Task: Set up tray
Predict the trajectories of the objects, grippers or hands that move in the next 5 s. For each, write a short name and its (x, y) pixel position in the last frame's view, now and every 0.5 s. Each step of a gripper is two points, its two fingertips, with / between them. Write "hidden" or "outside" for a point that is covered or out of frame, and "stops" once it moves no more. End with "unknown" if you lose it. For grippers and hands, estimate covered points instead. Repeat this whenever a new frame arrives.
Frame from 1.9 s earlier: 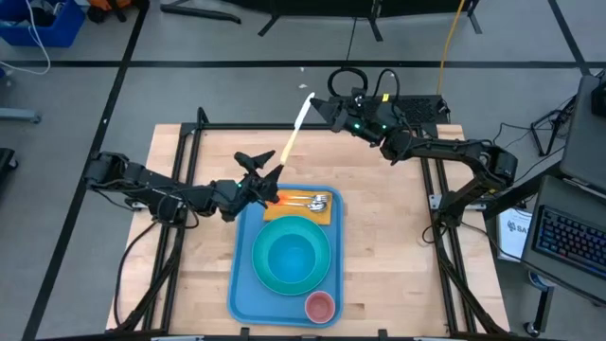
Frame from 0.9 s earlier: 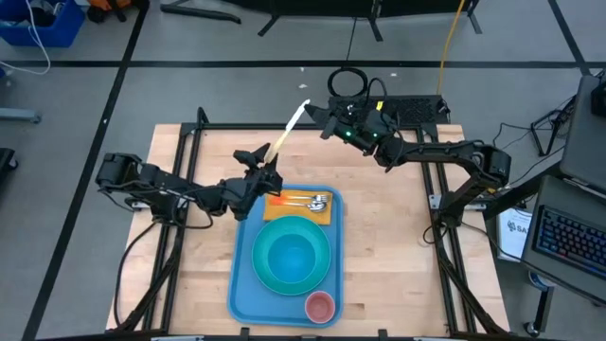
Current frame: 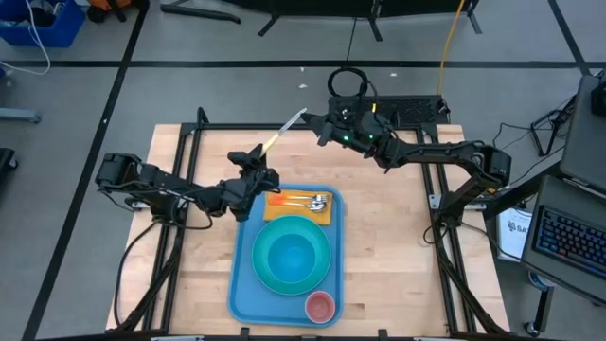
knife with cream handle: (282, 131) (287, 140) (288, 154) (290, 169) (291, 186) (291, 202) (292, 212) (295, 209) (297, 206) stops
blue bowl: (292, 258) (292, 258) (292, 258) (292, 258) (292, 258) (292, 258) (292, 258) (292, 258) (292, 258) (284, 257) (274, 257)
robot's left gripper: (262, 143)/(266, 147) (264, 148)/(266, 150) (265, 156)/(266, 158) (268, 172)/(269, 174) (270, 186)/(271, 188) (271, 202)/(271, 204) (271, 208)/(271, 211) (273, 204)/(272, 207) stops
robot's right gripper: (301, 116)/(301, 116) (294, 135)/(294, 135) (291, 146)/(291, 146) (291, 157)/(291, 157) (310, 172)/(310, 172) (320, 168)/(320, 168) (323, 171)/(323, 171) stops

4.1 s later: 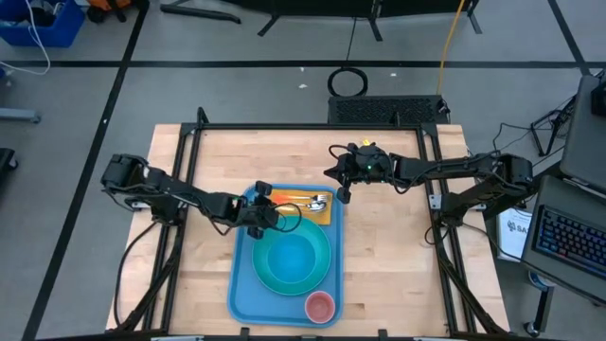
blue bowl: (292, 258) (282, 257) (272, 257) (276, 259) stops
robot's left gripper: (276, 204)/(275, 207) (277, 203)/(276, 206) (277, 205)/(276, 208) (278, 205)/(276, 213) (272, 197)/(270, 202) (269, 198)/(268, 203) (276, 200)/(274, 204) (268, 188)/(269, 194) (268, 226)/(268, 232) (277, 249)/(277, 250) (280, 259)/(280, 259)
robot's right gripper: (324, 173)/(324, 173) (323, 173)/(323, 173) (324, 173)/(324, 173) (324, 173)/(324, 173) (324, 173)/(324, 173) (323, 172)/(323, 172) (323, 172)/(323, 172) (321, 187)/(321, 187) stops

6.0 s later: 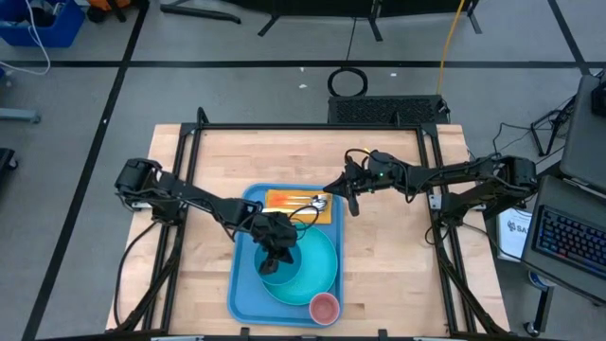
blue bowl: (277, 260) (277, 260) (286, 264) (292, 266) stops
robot's left gripper: (292, 262)/(292, 262) (297, 262)/(297, 262) (305, 265)/(305, 265) (313, 264)/(313, 264) (316, 265)/(316, 265) (320, 265)/(320, 265) (321, 262)/(321, 263) (301, 245)/(301, 245) (283, 217)/(284, 217) (267, 209)/(267, 210) (265, 205)/(266, 210)

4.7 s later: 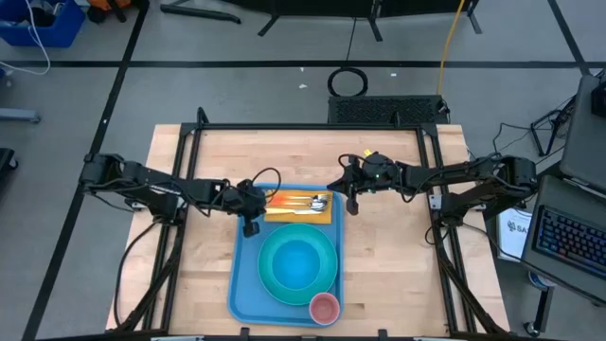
robot's left gripper: (266, 211)/(266, 212) (265, 206)/(266, 215) (266, 207)/(266, 217) (267, 208)/(268, 218) (269, 211)/(270, 217) (271, 213)/(271, 219) (271, 215)/(271, 220) (273, 216)/(272, 222) (278, 212)/(278, 218) stops

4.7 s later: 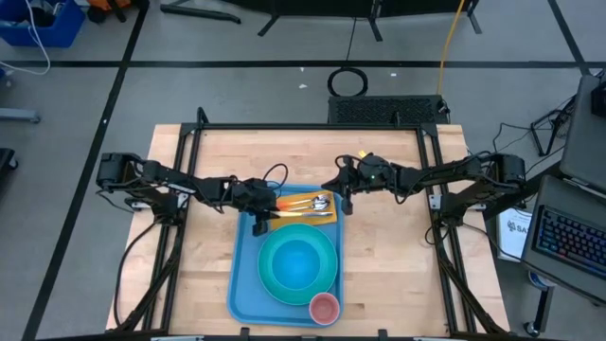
robot's right gripper: (321, 186)/(321, 186) (324, 199)/(324, 199) (327, 207)/(327, 207) (330, 214)/(330, 205) (334, 220)/(333, 209) (334, 217)/(333, 208) (333, 215)/(333, 210) (333, 213)/(333, 212) stops

